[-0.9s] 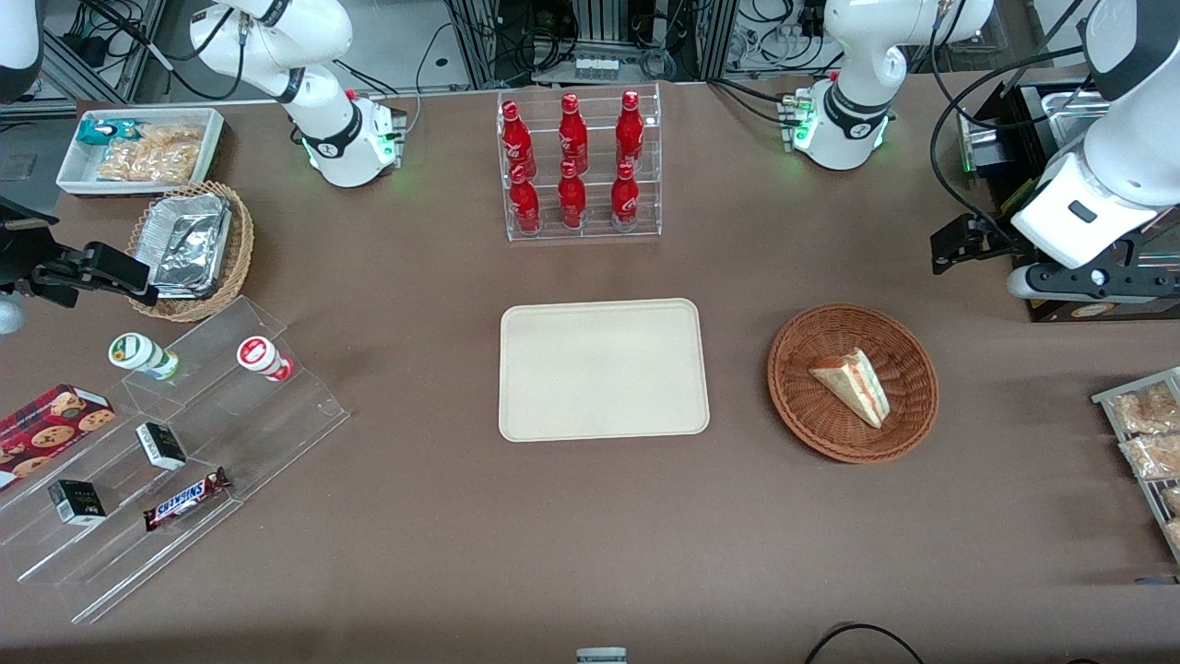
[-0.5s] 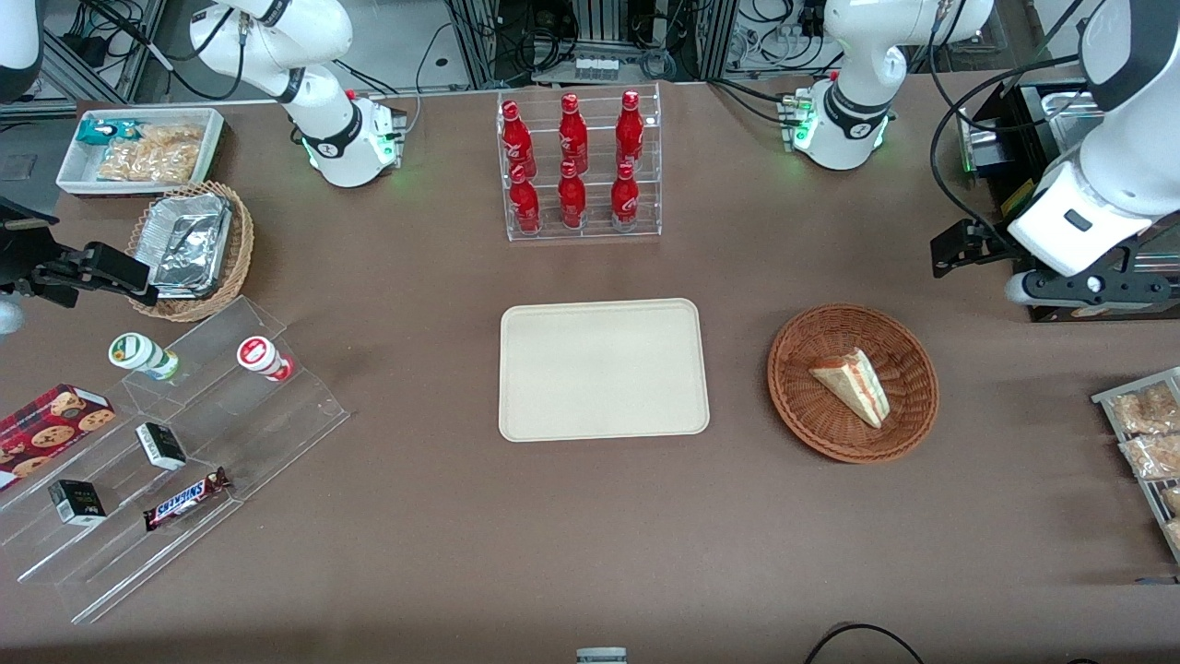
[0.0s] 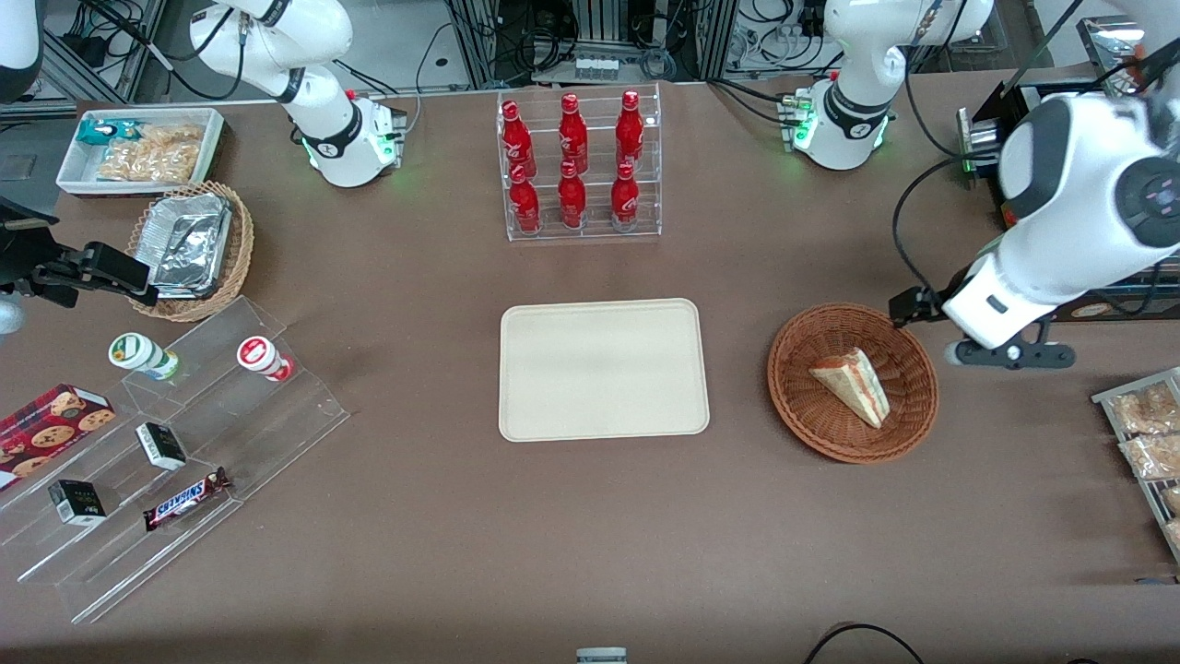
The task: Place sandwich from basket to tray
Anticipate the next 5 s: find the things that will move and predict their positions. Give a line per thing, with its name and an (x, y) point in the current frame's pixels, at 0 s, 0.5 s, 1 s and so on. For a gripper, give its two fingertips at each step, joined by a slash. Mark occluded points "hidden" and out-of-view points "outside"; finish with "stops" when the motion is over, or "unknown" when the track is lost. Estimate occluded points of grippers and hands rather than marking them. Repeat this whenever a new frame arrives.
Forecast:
wrapped triangular sandwich: (852, 386) (852, 386) (852, 386) (852, 386) (852, 386) (852, 386) (830, 393) (717, 384) (643, 380) (611, 378) (605, 377)
gripper: (899, 320)/(964, 322) (861, 348)/(915, 344) (862, 365)/(899, 333) (858, 378)/(887, 341) (842, 392)/(865, 354) (844, 384)/(855, 366) (831, 373)/(841, 370) (719, 360)/(727, 360) (631, 358)/(639, 357) (599, 357)/(607, 355) (592, 363)/(609, 358)

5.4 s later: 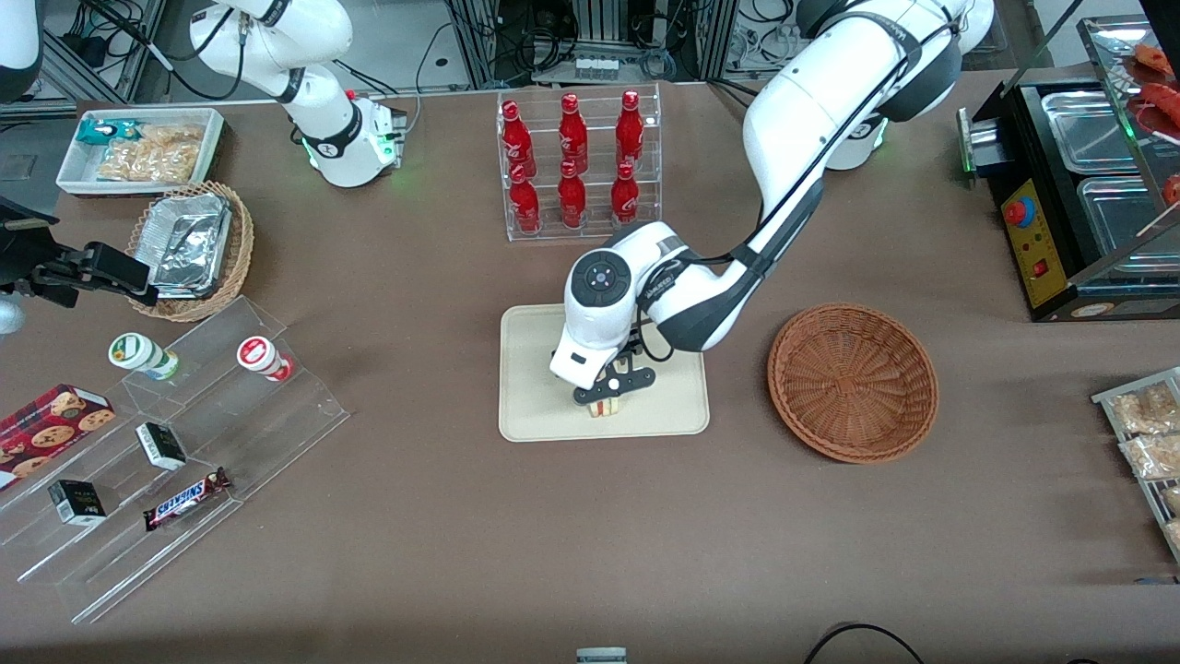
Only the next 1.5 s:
gripper: (575, 374)/(618, 361) (615, 369)/(668, 348) (723, 376)/(777, 350) (823, 331)/(885, 315)

